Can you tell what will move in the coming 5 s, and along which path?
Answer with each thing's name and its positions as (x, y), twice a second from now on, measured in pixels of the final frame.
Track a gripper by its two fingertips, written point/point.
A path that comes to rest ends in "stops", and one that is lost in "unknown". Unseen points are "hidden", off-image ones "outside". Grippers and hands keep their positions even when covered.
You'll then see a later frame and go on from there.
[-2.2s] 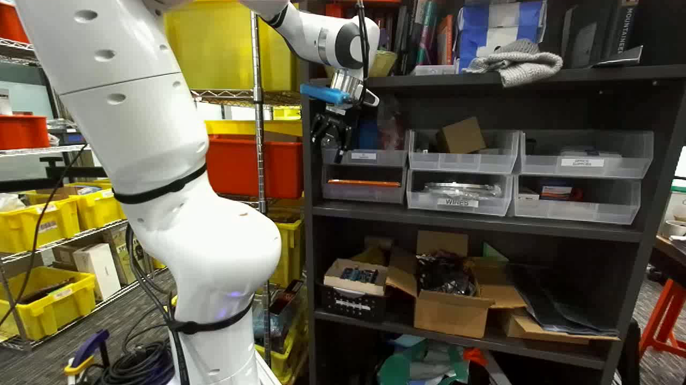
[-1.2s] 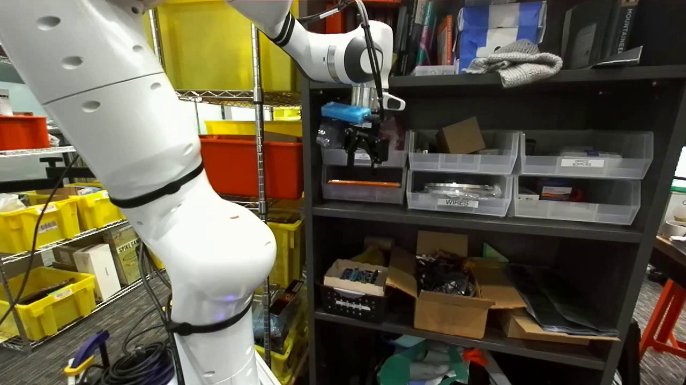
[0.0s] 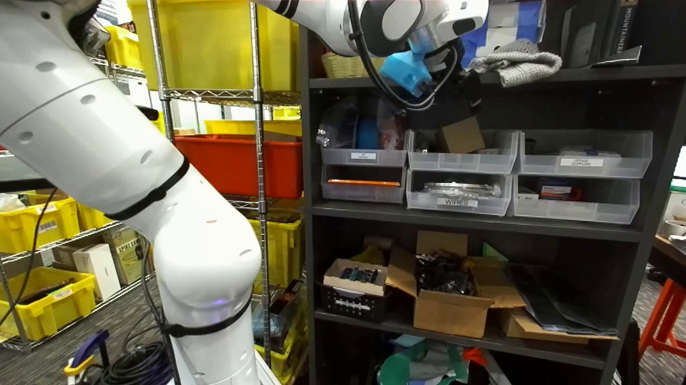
gripper: (476, 113)/(452, 99) (481, 77)/(454, 67) (479, 79)/(453, 70) (484, 59)/(456, 51) (488, 50)/(457, 47) (484, 46)/(454, 43) (464, 52)/(437, 47) (475, 33)/(451, 21) (476, 52)/(457, 37) (494, 55)/(478, 39) (516, 59)/(501, 43)

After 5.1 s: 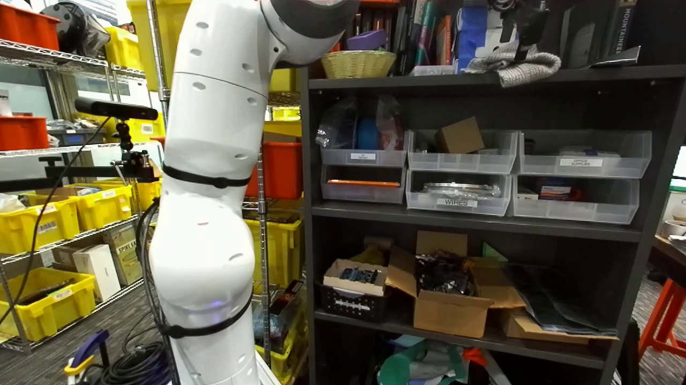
grey knitted plush toy: (518, 63) (518, 63) (518, 63) (518, 64) (520, 66) (521, 68) (523, 65) (524, 61) (526, 58) (529, 57) (539, 55)
gripper: (519, 60)/(504, 43) (519, 66)/(507, 50) (521, 72)/(509, 55) (520, 73)/(509, 57) (530, 72)/(520, 52) (535, 77)/(526, 59) (542, 73)/(539, 66) (537, 64)/(536, 62) (536, 58)/(535, 55) (539, 51)/(538, 48) (549, 43)/(548, 39)

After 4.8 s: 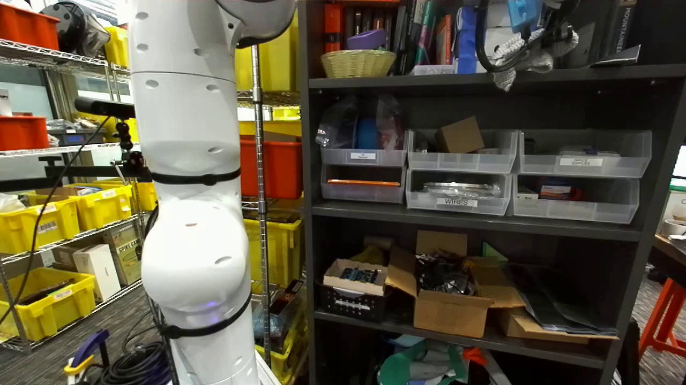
grey knitted plush toy: (534, 55) (546, 57) (548, 63) (550, 67) (576, 57) (597, 58) (592, 77) (575, 84) (562, 84) (555, 82) (549, 84)
gripper: (544, 46)/(543, 42) (556, 44)/(556, 39) (560, 51)/(560, 47) (561, 57)/(561, 53) (593, 39)/(593, 34) (620, 36)/(620, 30) (615, 55)/(615, 49) (590, 67)/(590, 63) (573, 64)/(573, 60) (558, 68)/(557, 64) (549, 69)/(548, 65)

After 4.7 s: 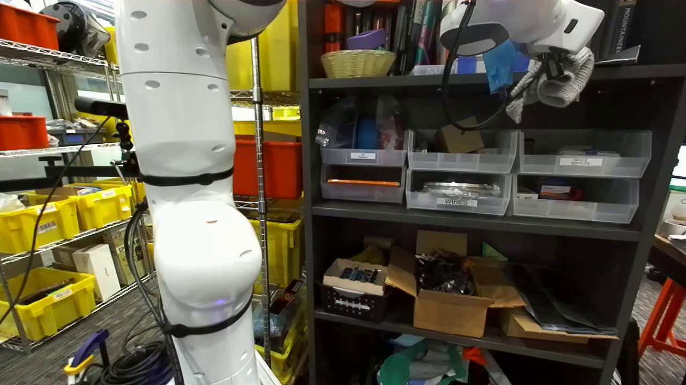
grey knitted plush toy: (553, 81) (545, 86) (513, 113) (504, 116) (512, 117) (540, 112) (555, 92) (545, 72) (510, 79) (497, 84) (483, 88)
gripper: (556, 67)/(555, 63) (545, 73)/(543, 70) (520, 98)/(519, 95) (508, 103)/(507, 100) (516, 105)/(514, 102) (549, 99)/(547, 96) (568, 67)/(566, 62) (556, 42)/(554, 38) (516, 57)/(514, 53) (496, 67)/(494, 63) (482, 73)/(480, 70)

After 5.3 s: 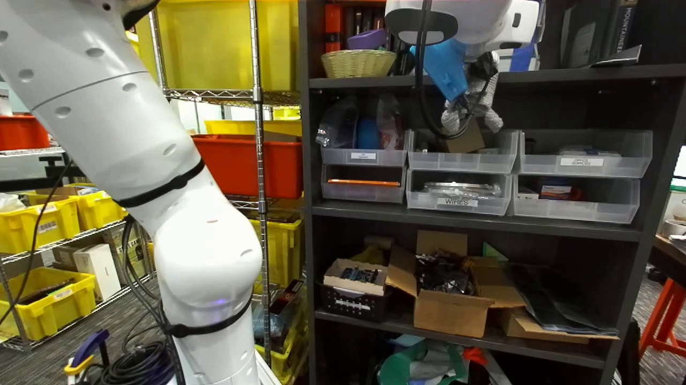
grey knitted plush toy: (474, 91) (460, 102) (443, 104) (426, 105) (420, 109) (415, 103) (442, 77) (491, 65) (540, 53) (585, 46) (596, 53)
gripper: (471, 72)/(468, 69) (459, 78)/(456, 76) (439, 74)/(435, 72) (421, 83)/(418, 81) (413, 90)/(410, 88) (415, 80)/(412, 78) (447, 45)/(444, 43) (496, 49)/(494, 47) (557, 18)/(555, 15) (610, 6)/(608, 2) (620, 18)/(618, 15)

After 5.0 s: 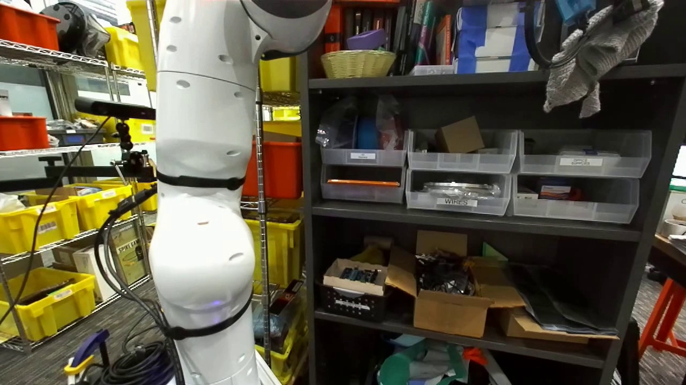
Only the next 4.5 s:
grey knitted plush toy: (596, 53) (596, 72) (594, 82) (575, 91) (548, 95) (526, 99) (506, 104) (485, 107) (464, 108) (449, 110)
gripper: (620, 18)/(618, 15) (604, 41)/(602, 38) (592, 55)/(590, 52) (565, 64)/(563, 61) (539, 67)/(537, 65) (514, 74)/(511, 71) (494, 78)/(491, 76) (474, 83)/(471, 81) (454, 84)/(451, 83) (437, 88)/(434, 86)

